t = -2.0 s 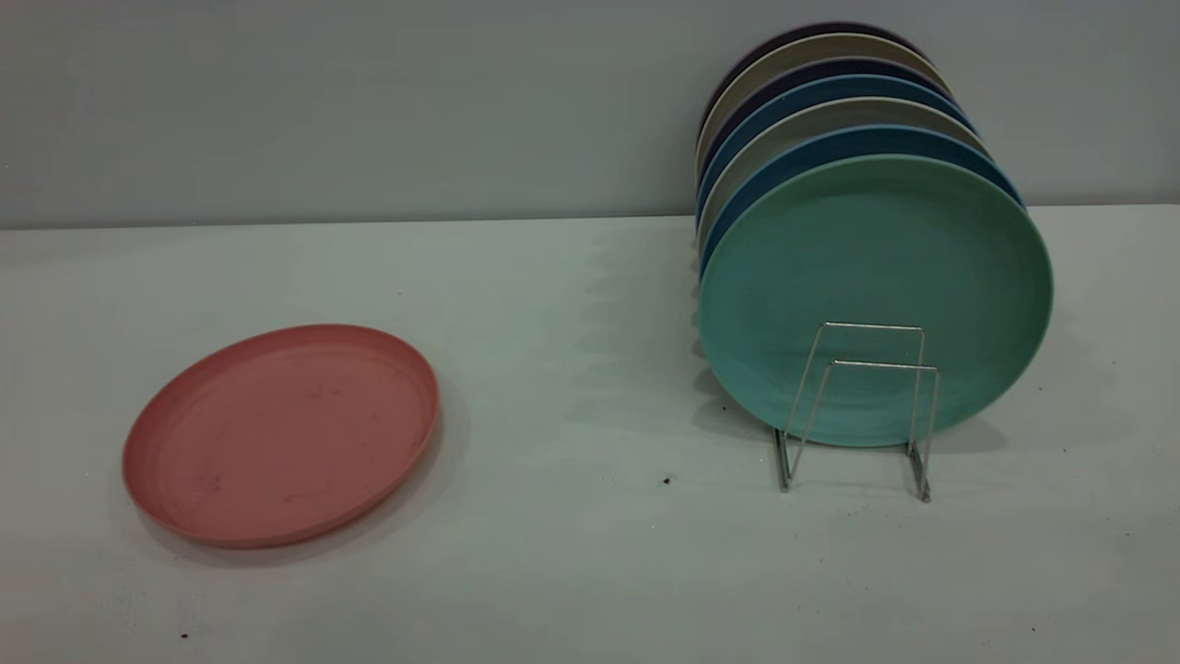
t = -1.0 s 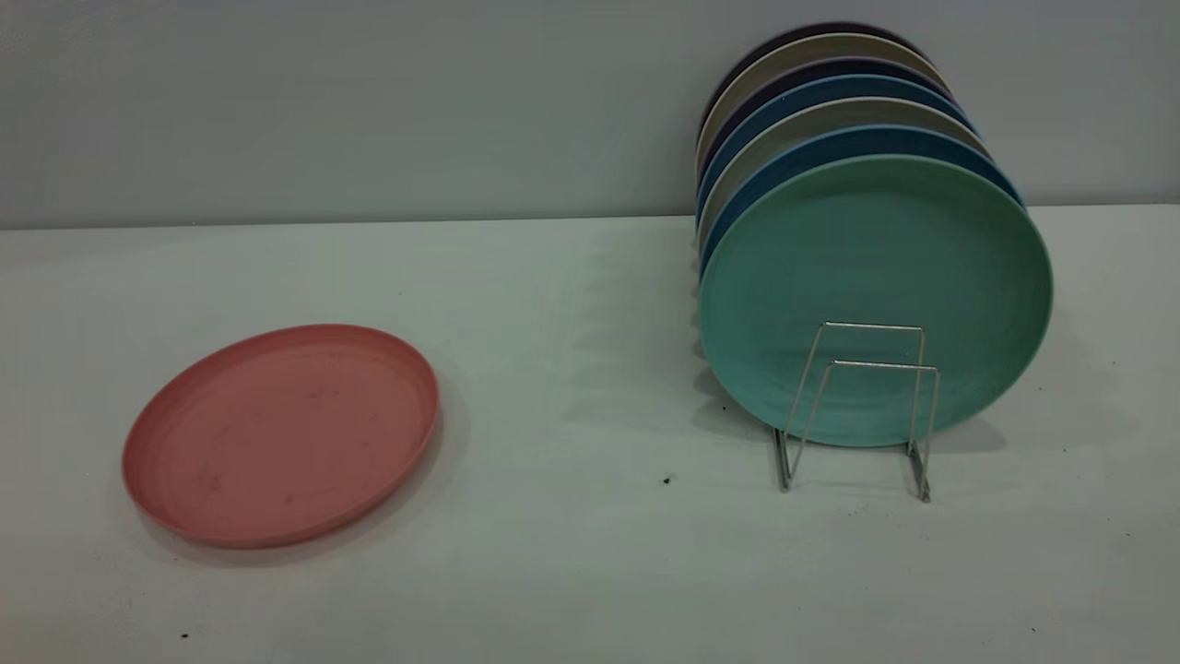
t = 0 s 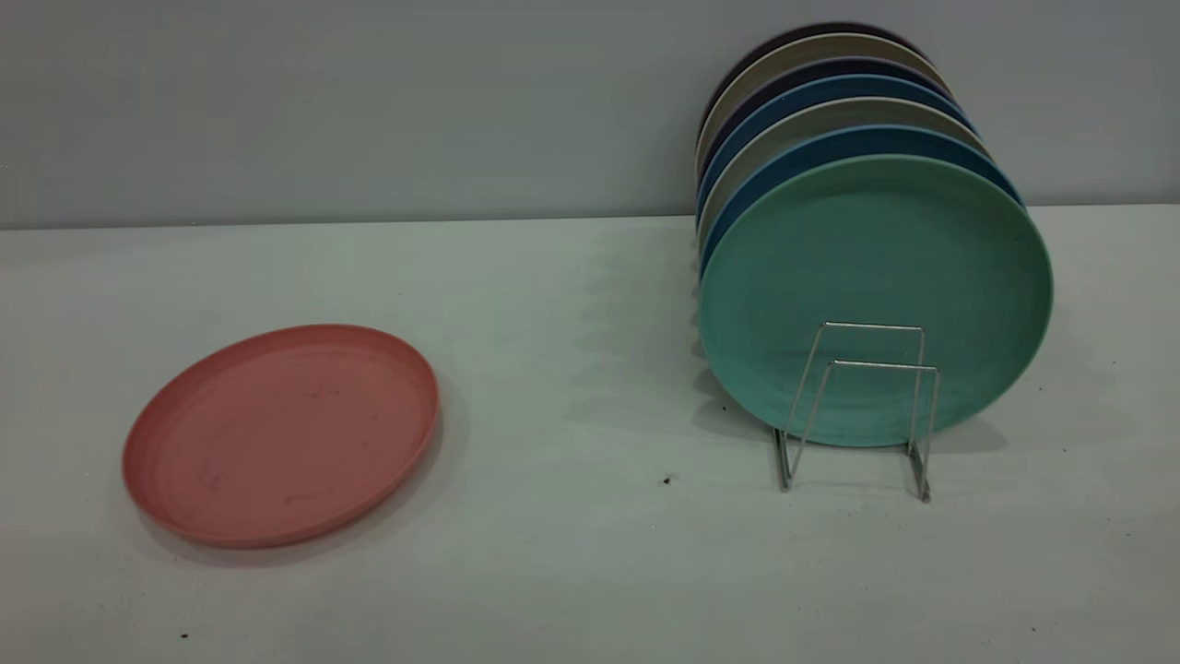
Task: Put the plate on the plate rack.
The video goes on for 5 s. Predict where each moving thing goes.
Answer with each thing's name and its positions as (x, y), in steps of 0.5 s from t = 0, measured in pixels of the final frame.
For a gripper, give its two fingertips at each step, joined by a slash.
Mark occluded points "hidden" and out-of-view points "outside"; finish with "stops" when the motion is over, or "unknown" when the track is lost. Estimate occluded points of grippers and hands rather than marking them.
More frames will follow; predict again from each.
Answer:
robot's left gripper: outside outside outside outside outside outside outside/(5, 336) outside/(51, 352) (46, 462)/(93, 427) (92, 456)/(132, 417) (115, 445)/(155, 407)

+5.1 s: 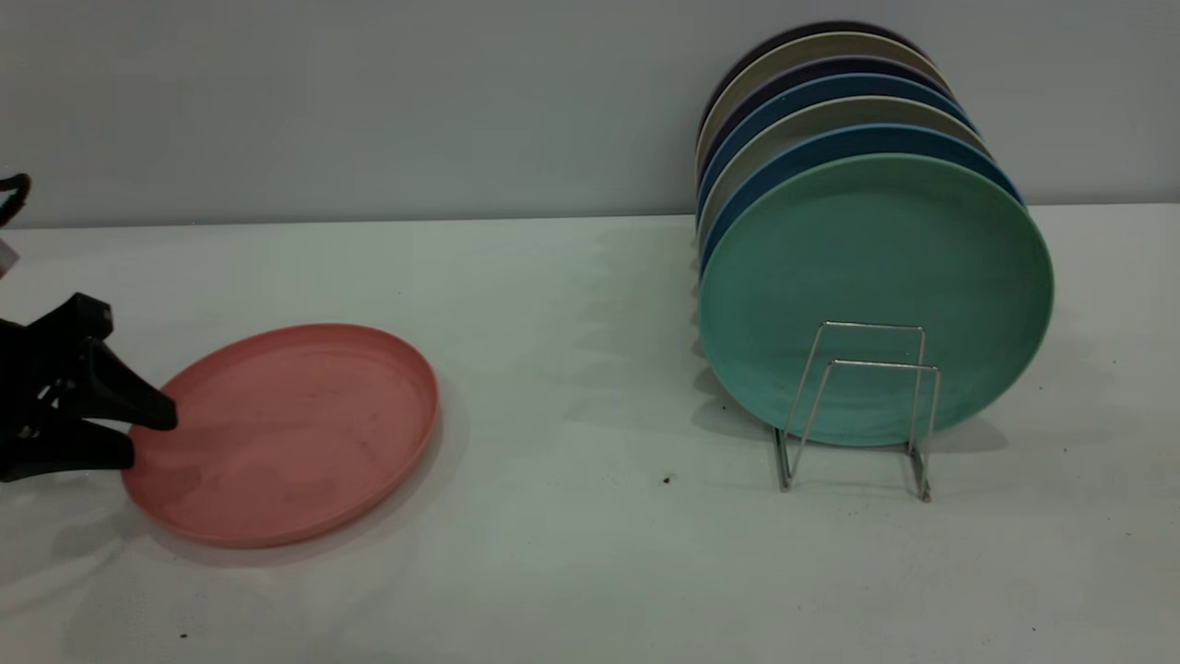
pink plate: (282, 435) (282, 435) (282, 435) (286, 439) (309, 452) (335, 425) (398, 388) (527, 435) (630, 472) (707, 480) (771, 502)
robot's left gripper: (127, 444)/(168, 407) (124, 459)/(166, 421) (116, 480)/(160, 441) (148, 508)/(186, 469) (167, 497)/(169, 495) (201, 461)/(202, 460) (260, 359)/(261, 359) (386, 404)/(387, 404) (472, 438)/(472, 438) (537, 445)/(538, 445) (548, 436)/(550, 436)
robot's right gripper: outside outside outside outside outside outside (1114, 243)/(1175, 265) (977, 305)/(1030, 332) (826, 400)/(878, 421) (809, 433)/(864, 455) (838, 458)/(849, 462)

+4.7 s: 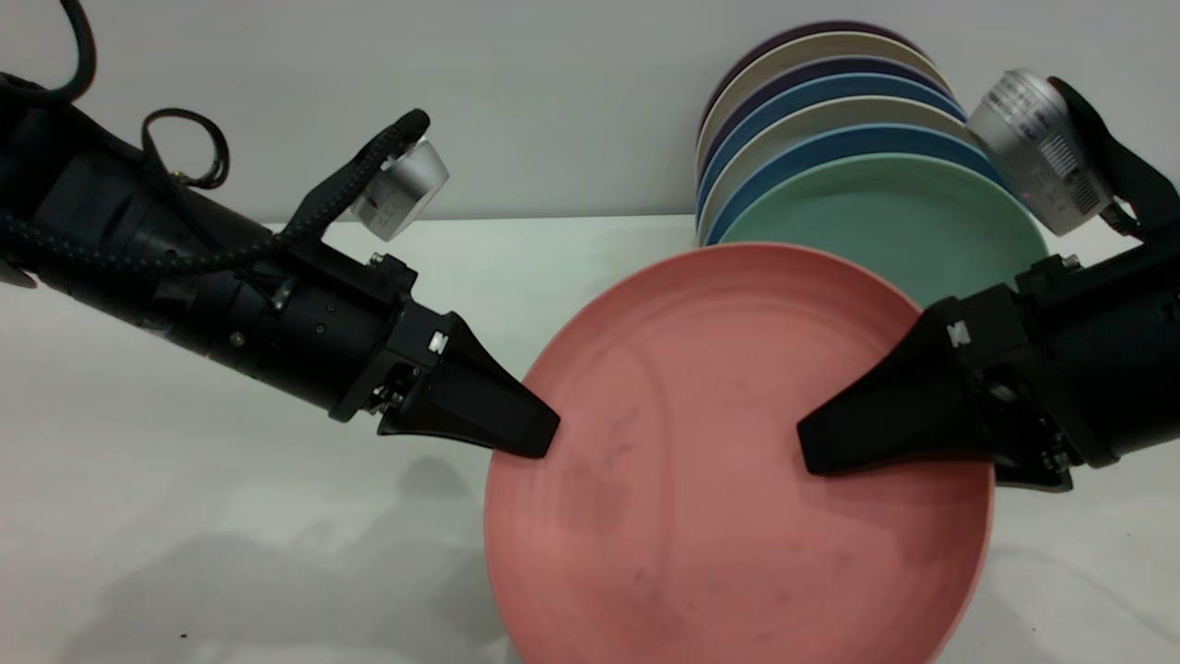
pink plate: (739, 485) (796, 516) (851, 536) (885, 424) (903, 303) (920, 242) (922, 181) (914, 206) (897, 226) (891, 299) (888, 339)
robot's left gripper: (548, 439)/(549, 439) (545, 434)/(552, 433) (405, 411)/(429, 394) (275, 438)/(306, 419) (231, 473)/(268, 456) (230, 474)/(267, 457) (228, 473)/(265, 457) (228, 473)/(265, 457) (228, 473)/(265, 457) (228, 473)/(265, 457) (191, 505)/(232, 490)
robot's right gripper: (813, 447)/(858, 466) (854, 465)/(865, 468) (919, 501)/(931, 498) (953, 374)/(962, 363) (962, 238)/(971, 226) (975, 198)/(979, 181) (967, 85)/(972, 67) (956, 139)/(960, 122) (940, 170)/(946, 150) (921, 197)/(939, 133) (921, 118)/(977, 102)

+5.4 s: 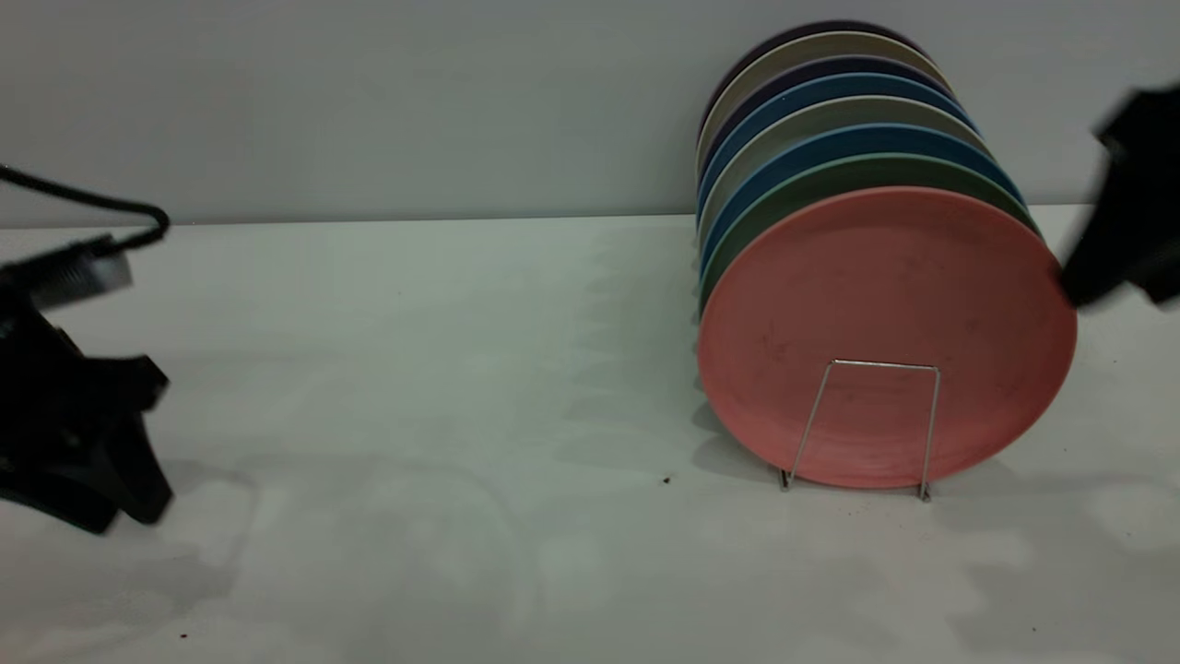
robot's left gripper: (116, 521)/(164, 511) outside outside outside outside outside outside outside outside outside outside
robot's right gripper: (1055, 283)/(1124, 283) outside outside outside outside outside outside outside outside outside outside

